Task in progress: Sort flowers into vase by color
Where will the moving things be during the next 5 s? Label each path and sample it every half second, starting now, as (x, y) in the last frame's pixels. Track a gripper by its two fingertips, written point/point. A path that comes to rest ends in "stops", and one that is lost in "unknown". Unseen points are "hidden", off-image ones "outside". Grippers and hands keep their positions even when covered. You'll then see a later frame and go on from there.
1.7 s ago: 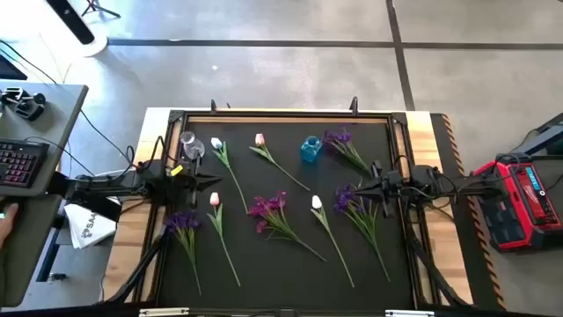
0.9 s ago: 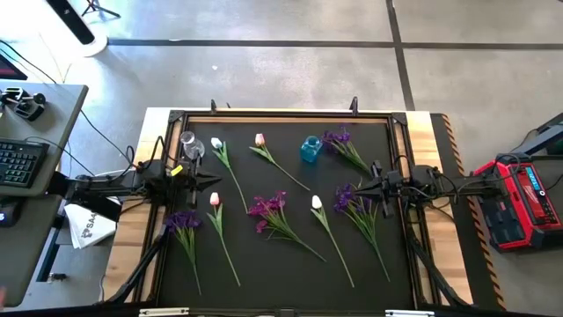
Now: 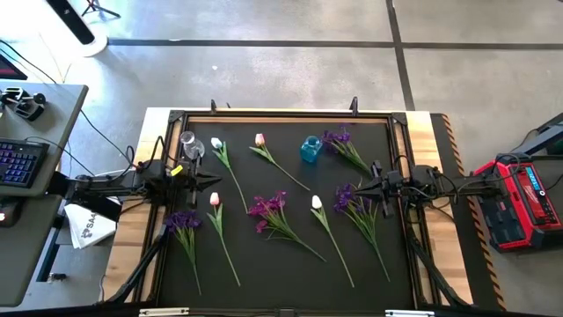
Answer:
white tulip: (228, 167) (228, 167) (228, 167) (228, 167) (228, 167) (228, 167) (228, 167) (230, 166) (233, 164) (239, 138) (208, 107)
left gripper: (222, 178)/(222, 180) (220, 170)/(220, 172) (218, 163)/(219, 164) (232, 156)/(234, 158) (238, 158)/(249, 166) (232, 164)/(249, 169) (223, 170)/(240, 168) (228, 168)/(235, 167) (231, 165)/(235, 166) (237, 141)/(240, 143) (208, 108)/(211, 110)

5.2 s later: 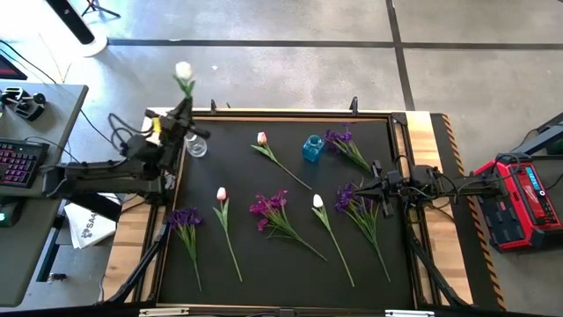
white tulip: (186, 97) (183, 100) (182, 104) (184, 112) (193, 113) (197, 114) stops
left gripper: (187, 96)/(191, 97) (184, 99)/(187, 100) (179, 102)/(186, 102) (175, 103)/(187, 104) (167, 102)/(183, 106) (169, 124)/(190, 130) (184, 151)/(206, 158) (206, 180)/(227, 185) (209, 198)/(230, 198) (211, 211)/(233, 209) (213, 219)/(235, 220)
right gripper: (354, 192)/(354, 194) (354, 192)/(354, 194) (354, 192)/(354, 194) (354, 192)/(354, 194) (354, 192)/(354, 194) (354, 192)/(354, 194) (354, 192)/(354, 194) (354, 192)/(354, 194) (356, 187)/(356, 189) (348, 190)/(348, 192) (338, 194)/(338, 197)

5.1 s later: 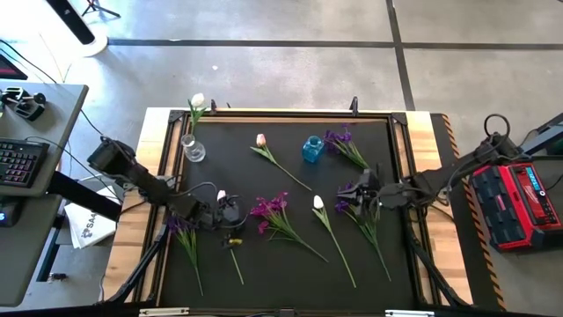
purple flower bunch: (362, 218) (362, 218) (362, 218) (362, 218) (362, 218) (362, 218) (362, 218) (342, 202) (326, 176) (322, 143) (318, 109)
left gripper: (214, 220)/(236, 222) (214, 223)/(236, 228) (216, 210)/(238, 216) (217, 206)/(240, 210) (218, 204)/(241, 207) (218, 203)/(241, 207) (218, 203)/(241, 207) (219, 203)/(242, 207) (220, 202)/(244, 206) (222, 198)/(246, 202) (224, 195)/(249, 199)
right gripper: (337, 194)/(337, 197) (347, 199)/(345, 210) (364, 217)/(355, 233) (376, 229)/(359, 243) (379, 235)/(360, 246) (380, 235)/(360, 243) (375, 241)/(367, 244) (356, 228)/(353, 230) (338, 202)/(336, 205) (327, 166)/(325, 168) (315, 129)/(313, 132)

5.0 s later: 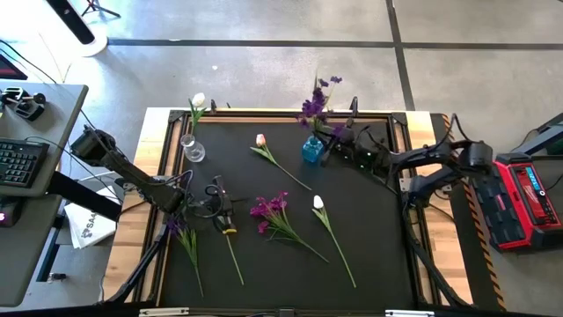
pink tulip: (227, 228) (227, 228) (227, 228) (227, 228) (227, 228) (223, 208) (219, 188) (209, 165) (179, 128) (193, 156) (165, 122)
left gripper: (224, 195)/(249, 199) (224, 195)/(249, 200) (224, 196)/(248, 202) (211, 209)/(231, 217) (210, 217)/(230, 227) (211, 202)/(225, 210) (212, 188)/(220, 192) (206, 168)/(209, 170) (175, 128)/(179, 129) (191, 154)/(193, 157) (168, 110)/(172, 113)
right gripper: (315, 129)/(313, 132) (320, 132)/(316, 137) (329, 137)/(322, 149) (329, 173)/(325, 182) (318, 195)/(316, 210) (314, 196)/(312, 210) (310, 197)/(308, 210) (306, 196)/(304, 210) (301, 191)/(300, 206) stops

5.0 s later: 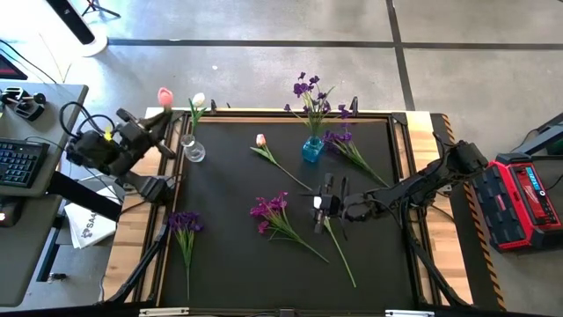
pink tulip: (165, 122) (168, 124) (176, 120) (184, 117) (188, 116) stops
purple flower bunch: (351, 152) (351, 152) (351, 152) (351, 152) (351, 152) (351, 152) (351, 153) (350, 154) (355, 146) (362, 126) (355, 125)
left gripper: (168, 110)/(172, 113) (168, 111)/(172, 113) (166, 111)/(174, 114) (164, 112)/(177, 116) (167, 113)/(183, 121) (188, 127)/(205, 142) (221, 159)/(232, 172) (224, 168)/(234, 180) (226, 175)/(235, 187) stops
right gripper: (301, 194)/(301, 210) (301, 192)/(301, 209) (301, 192)/(301, 208) (300, 191)/(301, 208) (306, 189)/(306, 205) (335, 177)/(327, 189) (346, 161)/(339, 176) (345, 156)/(340, 164) (353, 149)/(349, 152) (360, 143)/(358, 146) (345, 141)/(342, 144)

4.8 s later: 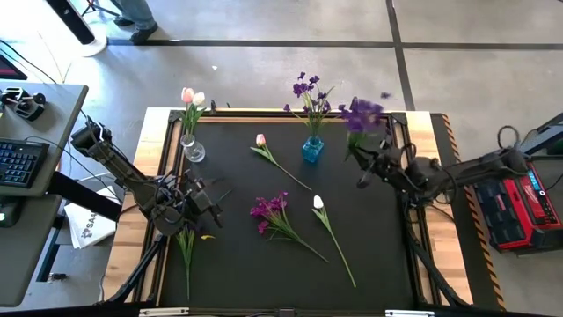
purple flower bunch: (362, 129) (344, 120) (325, 111) (324, 117) (329, 126) (331, 130) (327, 127) (318, 118) (320, 115) stops
right gripper: (352, 145)/(349, 148) (335, 135)/(332, 137) (318, 124)/(315, 127) (322, 125)/(314, 131) (332, 128)/(321, 137) (337, 129)/(326, 140) (335, 123)/(326, 135) (329, 107)/(321, 122) (335, 101)/(327, 117) (340, 118)/(332, 133) (338, 181)/(332, 196)

